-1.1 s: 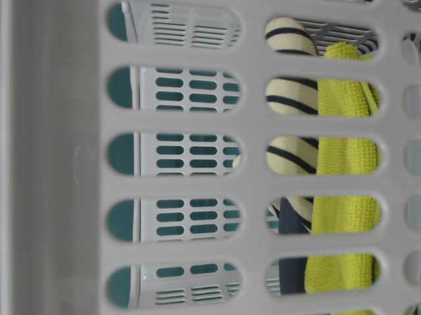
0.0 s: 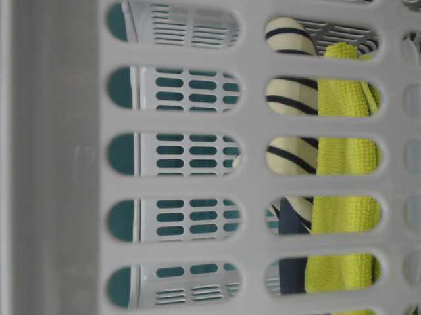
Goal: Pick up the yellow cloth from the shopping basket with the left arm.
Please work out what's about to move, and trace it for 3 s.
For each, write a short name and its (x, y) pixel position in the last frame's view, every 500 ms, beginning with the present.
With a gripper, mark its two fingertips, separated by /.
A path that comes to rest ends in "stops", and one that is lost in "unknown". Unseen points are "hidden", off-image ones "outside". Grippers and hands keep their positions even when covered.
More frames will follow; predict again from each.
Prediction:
yellow cloth: (345, 184) (345, 184) (347, 188) (269, 187) (109, 172) hidden hidden
black robot gripper: outside (247, 187)/(253, 202) (362, 177)/(369, 190) (286, 179)/(291, 192) (89, 179)/(91, 190) outside outside

